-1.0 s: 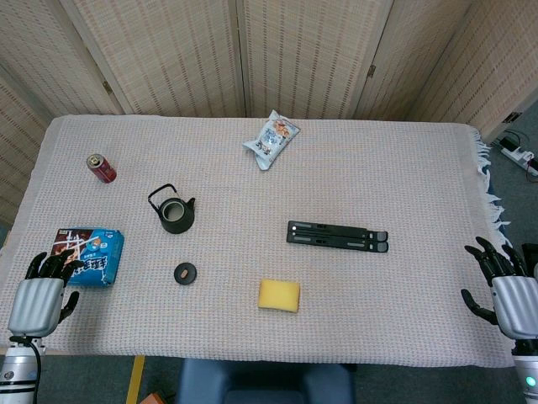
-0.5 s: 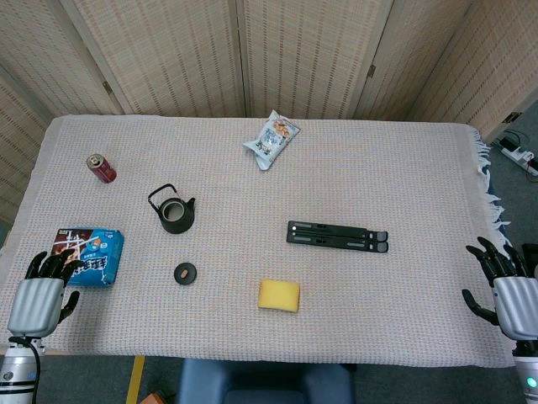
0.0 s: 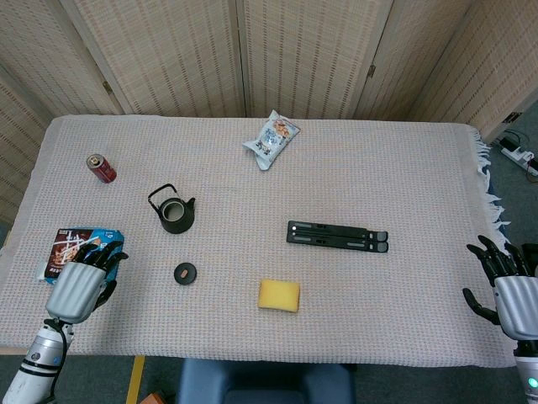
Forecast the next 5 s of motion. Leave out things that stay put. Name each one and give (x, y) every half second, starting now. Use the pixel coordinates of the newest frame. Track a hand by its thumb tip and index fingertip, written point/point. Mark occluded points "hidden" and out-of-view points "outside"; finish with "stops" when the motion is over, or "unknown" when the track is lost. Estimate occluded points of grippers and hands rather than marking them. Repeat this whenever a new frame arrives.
black teapot lid: (185, 274) (185, 274) (185, 274) (185, 274) (185, 274) (184, 273) (181, 261) (176, 231) (174, 216) (173, 211) (173, 210)
left robot hand: (114, 281)/(128, 256) (171, 287)/(191, 261) (184, 289)/(206, 262) (186, 288)/(206, 263) (183, 286)/(200, 265) (182, 283)/(196, 266) (179, 270)/(192, 254) (175, 242)/(187, 224) (172, 229)/(186, 210) (171, 224)/(185, 203) (171, 223)/(184, 201)
right robot hand: (465, 289)/(467, 245) (466, 290)/(468, 246) (468, 290)/(470, 246) (469, 290)/(471, 246) (469, 292)/(472, 247) (470, 292)/(472, 249) (469, 293)/(472, 250) (470, 294)/(473, 251) (470, 295)/(473, 251) (471, 295)/(475, 251) (474, 295)/(478, 251)

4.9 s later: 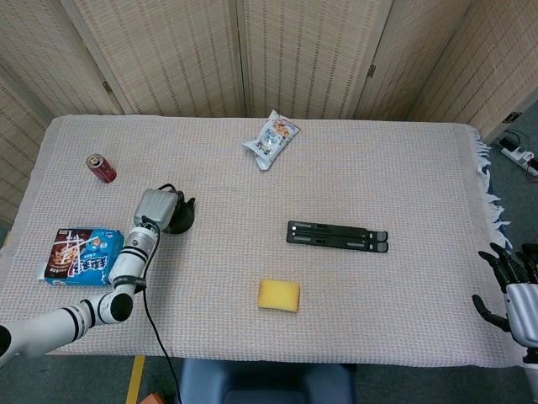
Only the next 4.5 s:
left robot hand: (171, 223)/(184, 202) (171, 222)/(184, 196) (171, 226)/(187, 188) (169, 235)/(183, 199) (168, 243)/(182, 208) (166, 245)/(180, 210) (160, 243)/(174, 208) (156, 242)/(170, 206) (152, 234)/(162, 196) (100, 245)/(102, 206)
right robot hand: (474, 295)/(478, 252) (475, 295)/(479, 251) (475, 295)/(478, 251) (472, 294)/(476, 250) (471, 294)/(474, 250) (471, 294)/(474, 250) (471, 294)/(474, 250) (472, 295)/(475, 251) (474, 293)/(477, 249) (472, 290)/(478, 241)

